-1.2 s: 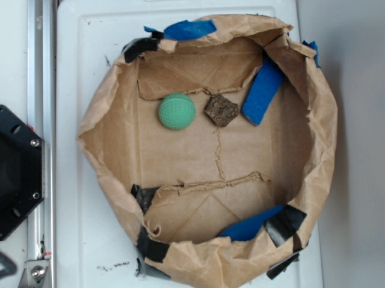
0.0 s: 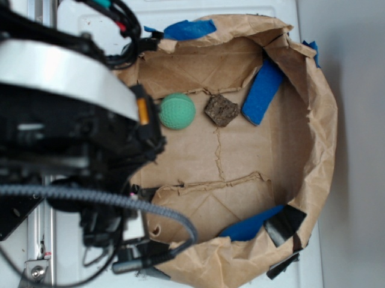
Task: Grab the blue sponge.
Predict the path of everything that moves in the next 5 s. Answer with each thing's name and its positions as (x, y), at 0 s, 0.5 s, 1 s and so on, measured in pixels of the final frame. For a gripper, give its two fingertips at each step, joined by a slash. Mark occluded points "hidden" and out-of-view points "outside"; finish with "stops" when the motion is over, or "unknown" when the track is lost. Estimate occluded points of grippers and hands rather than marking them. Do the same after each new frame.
robot's right gripper: (119, 143)/(129, 229) (172, 118)/(188, 185) (189, 115)/(206, 179) (189, 115)/(207, 178) (236, 101)/(263, 155) (244, 110)/(272, 158) (246, 109)/(277, 155) (257, 99)/(288, 144) (252, 103)/(280, 146) (252, 104)/(278, 145) (252, 108)/(271, 138)

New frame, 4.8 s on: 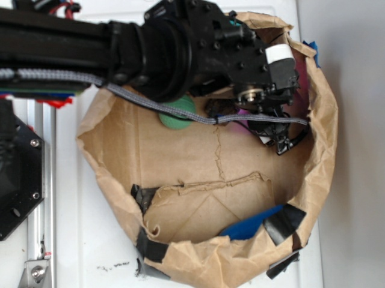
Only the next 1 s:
brown rock: (221, 110) (214, 115) (205, 118)
robot's right gripper: (254, 107)/(273, 139) (241, 112)/(259, 142) (217, 118)/(233, 154)

